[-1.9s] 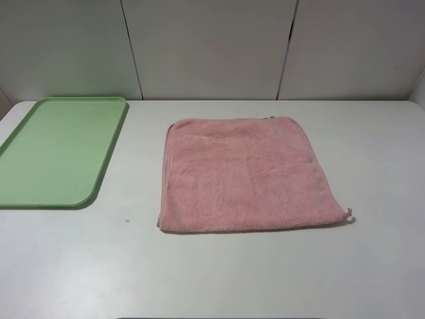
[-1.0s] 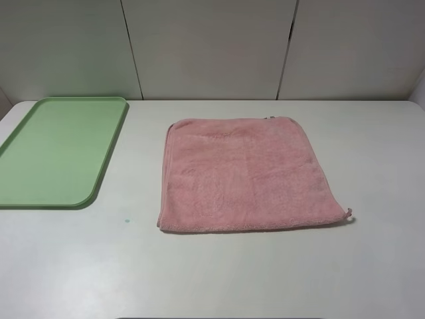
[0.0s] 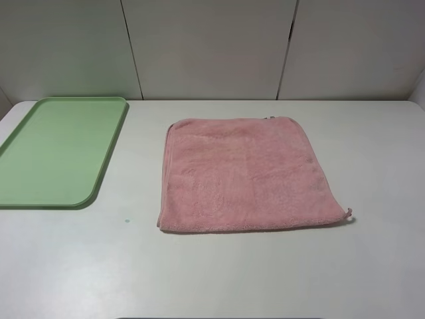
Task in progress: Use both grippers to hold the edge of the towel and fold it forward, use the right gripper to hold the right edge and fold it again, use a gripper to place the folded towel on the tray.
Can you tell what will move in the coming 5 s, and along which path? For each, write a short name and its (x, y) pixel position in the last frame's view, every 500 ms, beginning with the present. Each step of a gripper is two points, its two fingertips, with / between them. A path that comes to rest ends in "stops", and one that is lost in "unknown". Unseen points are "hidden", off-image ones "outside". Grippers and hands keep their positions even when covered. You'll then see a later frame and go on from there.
left gripper: outside outside outside outside outside (33, 228)/(9, 157) (77, 231)/(70, 167) (127, 222)/(126, 169) (148, 238)/(157, 190) (163, 245)/(175, 199) (170, 244)/(182, 199)
right gripper: outside outside outside outside outside (390, 192)/(424, 136) (367, 207)/(386, 150) (354, 212)/(363, 157) (344, 216)/(352, 165) (342, 216)/(349, 166) (341, 217)/(348, 167)

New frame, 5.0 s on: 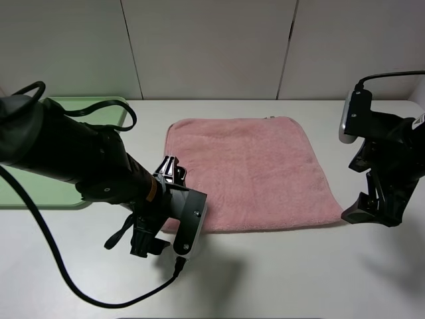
pink towel: (246, 177) (246, 177) (246, 177) (246, 177) (246, 177) (247, 178) (247, 179) (248, 179) (247, 174) (249, 171) (261, 178)
left gripper: (170, 244)/(183, 199) (171, 243)/(183, 199) (171, 243)/(183, 199) (171, 241)/(182, 203) (172, 237)/(180, 209) (173, 229)/(176, 220) (173, 227)/(174, 223) (171, 224)/(172, 220) (163, 210)/(165, 206) (153, 196)/(154, 190) (160, 205)/(161, 199)
right gripper: (341, 217)/(348, 167) (333, 225)/(337, 177) (325, 235)/(328, 191) (321, 237)/(324, 197) (320, 233)/(323, 198) (320, 226)/(322, 204) (320, 219)/(323, 213) (322, 220)/(324, 214) (327, 208)/(330, 203) (335, 198)/(338, 193) (353, 194)/(357, 188)

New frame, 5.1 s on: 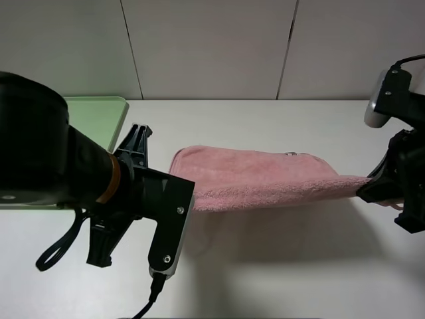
pink towel: (263, 180) (272, 186) (271, 188) (262, 189) (254, 198) (254, 203) (251, 197) (252, 199) stops
left gripper: (161, 207)/(163, 201) (158, 197)/(158, 191) (152, 189)/(152, 183) (159, 166)/(160, 160) (170, 161)/(171, 157) (178, 169)/(179, 164) (177, 156)/(177, 152) (184, 165)/(184, 150) (192, 174)/(191, 149) (200, 176)/(198, 147) (207, 175)/(203, 145)
right gripper: (356, 193)/(360, 187) (376, 190)/(382, 181) (379, 188)/(386, 179) (367, 185)/(372, 178) (346, 189)/(350, 183) (337, 190)/(340, 185) (330, 189)/(333, 183) (325, 188)/(331, 181) (320, 187)/(328, 178) stops

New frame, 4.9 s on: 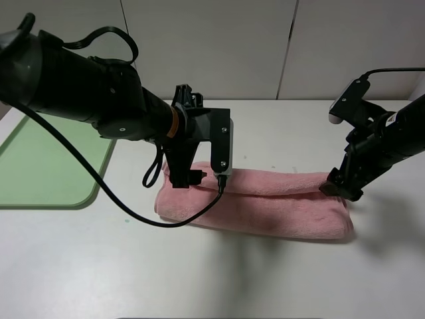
left gripper: (207, 175)/(203, 145) (208, 173)/(203, 143) (183, 168)/(175, 137) (154, 144)/(133, 105) (79, 145)/(45, 96) outside outside outside outside outside outside
right gripper: (319, 188)/(327, 179) (319, 188)/(327, 179) (317, 186)/(326, 178) (315, 185)/(324, 176) (313, 181)/(321, 173) (311, 181)/(320, 172) (311, 180)/(320, 171) (310, 178)/(319, 170) stops

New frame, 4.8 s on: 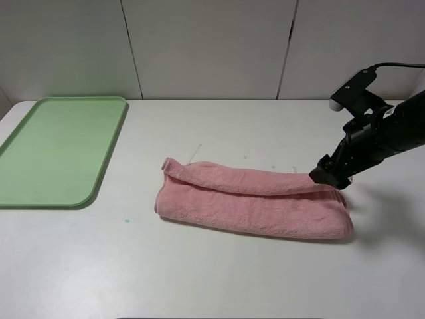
right gripper: (309, 175)/(317, 167) (306, 177)/(315, 169) (274, 197)/(282, 189) (259, 206)/(266, 199) (257, 199)/(264, 193) (259, 176)/(265, 172) (261, 153)/(267, 151) (267, 166)/(271, 161) (284, 193)/(285, 184) (298, 214)/(299, 203) (301, 223)/(302, 207)

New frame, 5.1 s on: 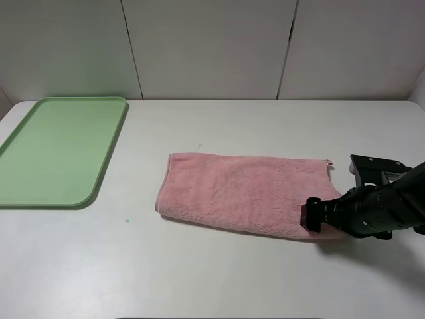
pink towel: (252, 195) (256, 199) (256, 199) (255, 197) (256, 195) (265, 196) (299, 197) (322, 199) (310, 202) (294, 202) (287, 206)
right gripper: (301, 224)/(302, 207) (316, 230)/(298, 212) (317, 230)/(298, 212) (319, 217)/(302, 201) (323, 210)/(309, 193) (332, 207)/(322, 186) (371, 194)/(355, 170) (395, 187)/(374, 164) (366, 192)/(340, 175) (338, 182)/(308, 166) (312, 193)/(277, 177)

